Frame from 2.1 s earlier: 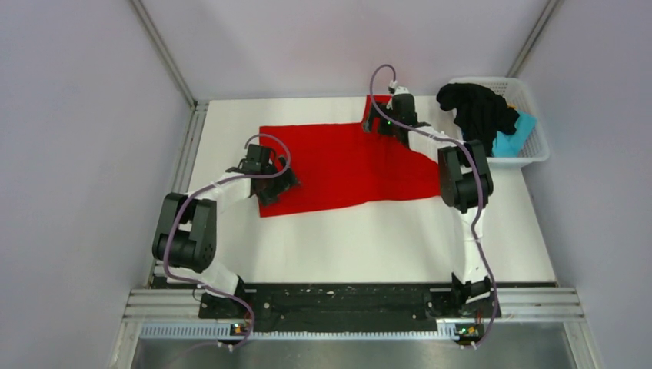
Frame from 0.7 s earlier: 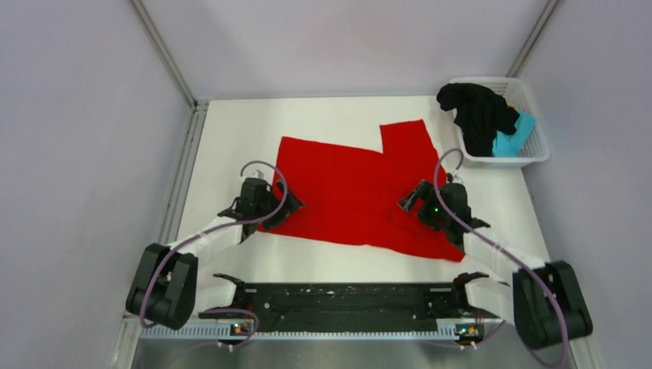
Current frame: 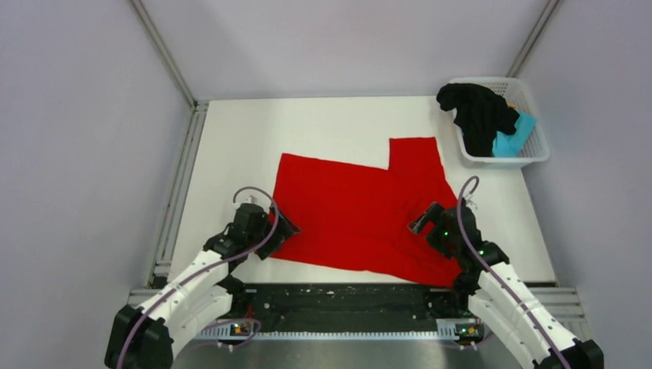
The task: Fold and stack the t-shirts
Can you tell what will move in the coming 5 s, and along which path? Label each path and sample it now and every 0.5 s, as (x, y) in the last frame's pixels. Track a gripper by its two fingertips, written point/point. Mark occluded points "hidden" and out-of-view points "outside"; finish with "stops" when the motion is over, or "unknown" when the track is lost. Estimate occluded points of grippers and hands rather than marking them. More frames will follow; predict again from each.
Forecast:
robot's left gripper: (280, 247)/(299, 230) (277, 249)/(298, 233) (278, 262)/(298, 245) (279, 267)/(297, 249) (270, 231)/(293, 215) (254, 165)/(276, 151) (265, 164)/(284, 153) (275, 170)/(287, 165) (278, 173)/(278, 173) stops
robot's right gripper: (411, 225)/(431, 241) (409, 210)/(432, 225) (404, 193)/(426, 207) (401, 183)/(423, 195) (410, 164)/(435, 175) (401, 146)/(427, 153) (399, 151)/(425, 158) (400, 151)/(425, 158) (400, 154)/(425, 160) (392, 138)/(413, 144) (397, 137)/(408, 140)

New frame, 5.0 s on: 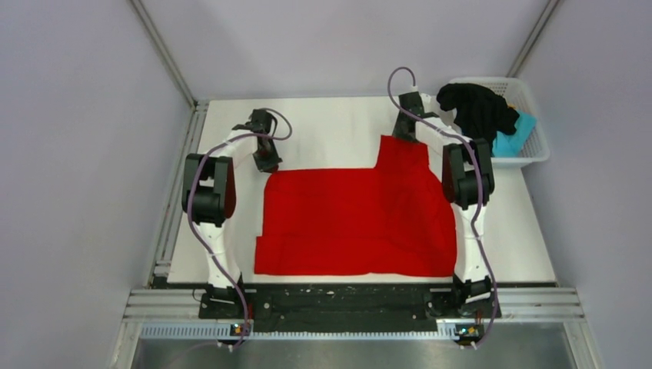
robot's left gripper: (274, 172)/(274, 172) (273, 171)/(273, 171) (272, 160)/(272, 160) (273, 173)/(273, 173) (274, 179)/(274, 179) (267, 183)/(267, 183) (270, 199)/(270, 199) (248, 218)/(274, 204) (277, 208)/(300, 196) (275, 219)/(298, 207) (275, 219)/(298, 207)
robot's right gripper: (398, 137)/(408, 140) (400, 134)/(400, 134) (394, 136)/(394, 136) (391, 145)/(391, 145) (400, 155)/(400, 155) (413, 169)/(413, 169) (420, 191)/(420, 191) (408, 227)/(433, 232) (389, 195)/(415, 200) (386, 239)/(411, 244) (382, 225)/(406, 230)

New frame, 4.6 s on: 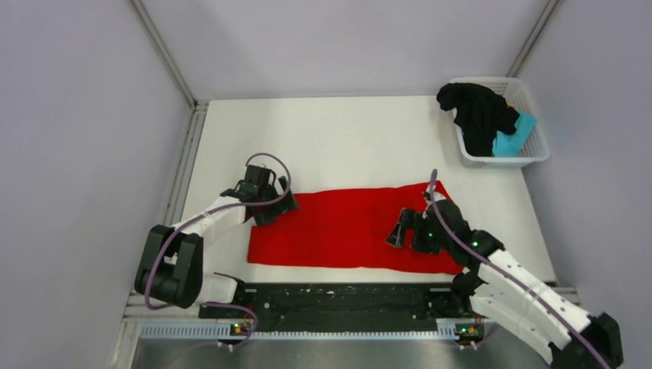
red t-shirt: (359, 229) (359, 229) (359, 229) (359, 229) (356, 219) (357, 211) (359, 203) (363, 187) (369, 181) stops
robot's left gripper: (274, 219)/(298, 207) (275, 219)/(298, 207) (275, 219)/(298, 207) (274, 218)/(297, 205) (259, 205)/(280, 189) (248, 191)/(268, 173) (292, 203)/(316, 194) (316, 212)/(338, 201) (361, 226)/(384, 218) (330, 225)/(357, 221) (324, 245)/(340, 245)
robot's right gripper: (388, 240)/(412, 245) (380, 225)/(404, 229) (377, 241)/(397, 242) (392, 230)/(415, 240) (394, 201)/(413, 216) (398, 202)/(418, 216) (397, 186)/(418, 200) (378, 131)/(398, 140) (341, 112)/(359, 117) (356, 112)/(380, 113) (384, 200)/(408, 203)

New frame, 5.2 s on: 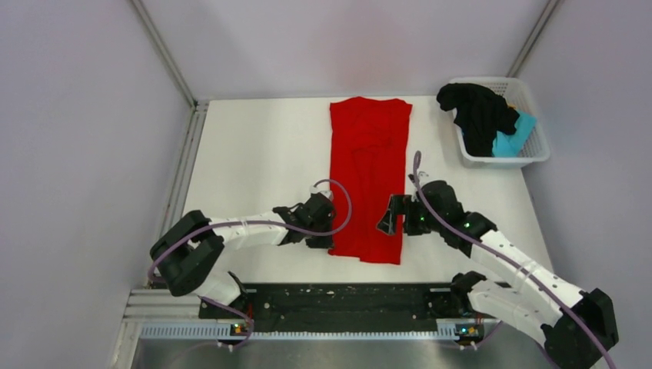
red t-shirt: (368, 177) (368, 177) (368, 181) (367, 187) (367, 186) (367, 170) (367, 167) stops
robot's left gripper: (333, 247)/(333, 247) (337, 248)/(337, 248) (340, 248)/(340, 248) (327, 260)/(327, 260) (329, 258)/(329, 258) (336, 198)/(336, 198) (336, 167)/(336, 167) (337, 167)/(338, 167) (322, 155)/(345, 151) (303, 182)/(327, 176) (315, 192)/(336, 185)
robot's right gripper: (379, 226)/(401, 226) (384, 255)/(402, 253) (393, 259)/(394, 259) (395, 273)/(395, 273) (393, 262)/(393, 262) (394, 209)/(394, 209) (396, 182)/(396, 182) (399, 180)/(399, 180) (394, 163)/(411, 168) (359, 177)/(381, 179) (359, 168)/(383, 172)

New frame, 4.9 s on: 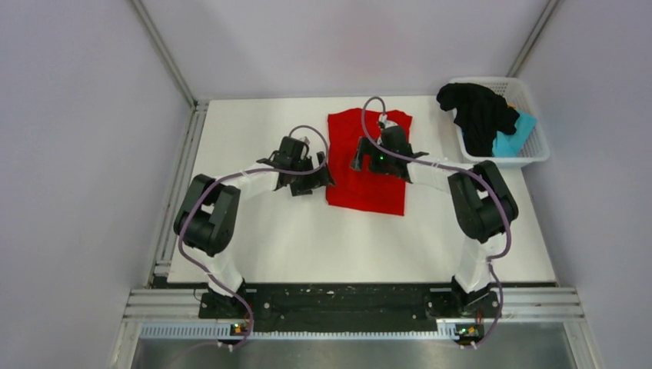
red t-shirt: (368, 162) (368, 162) (368, 162) (368, 162) (370, 173) (374, 199) (373, 202) (375, 186) (374, 180) stops
robot's left gripper: (312, 192)/(335, 185) (330, 197)/(337, 195) (328, 203)/(336, 200) (332, 204)/(332, 204) (332, 207)/(332, 207) (330, 253)/(330, 253) (330, 237)/(330, 237) (329, 183)/(329, 183) (336, 155)/(336, 155) (336, 151)/(343, 149) (330, 144)/(353, 138)
robot's right gripper: (352, 166)/(375, 169) (394, 184)/(418, 193) (391, 202)/(410, 210) (393, 209)/(406, 214) (397, 217)/(397, 217) (397, 265)/(397, 265) (405, 244)/(405, 244) (412, 204)/(412, 204) (422, 180)/(422, 180) (420, 171)/(423, 173) (407, 155)/(430, 167)

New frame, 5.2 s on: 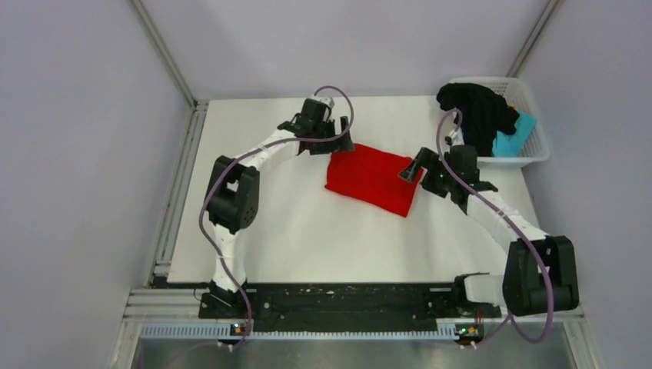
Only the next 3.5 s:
red t-shirt: (374, 179) (374, 179) (339, 168) (282, 147) (242, 139) stops
robot's left gripper: (329, 152)/(352, 149) (336, 166)/(348, 165) (328, 166)/(328, 166) (249, 137)/(249, 137) (210, 134)/(210, 134) (190, 126)/(215, 120) (243, 138)/(271, 130) (254, 194)/(280, 186)
robot's right gripper: (401, 174)/(422, 185) (406, 177)/(428, 187) (414, 181)/(437, 191) (419, 184)/(443, 194) (425, 184)/(450, 196) (430, 186)/(455, 199) (428, 187)/(452, 198) (440, 185)/(464, 196)

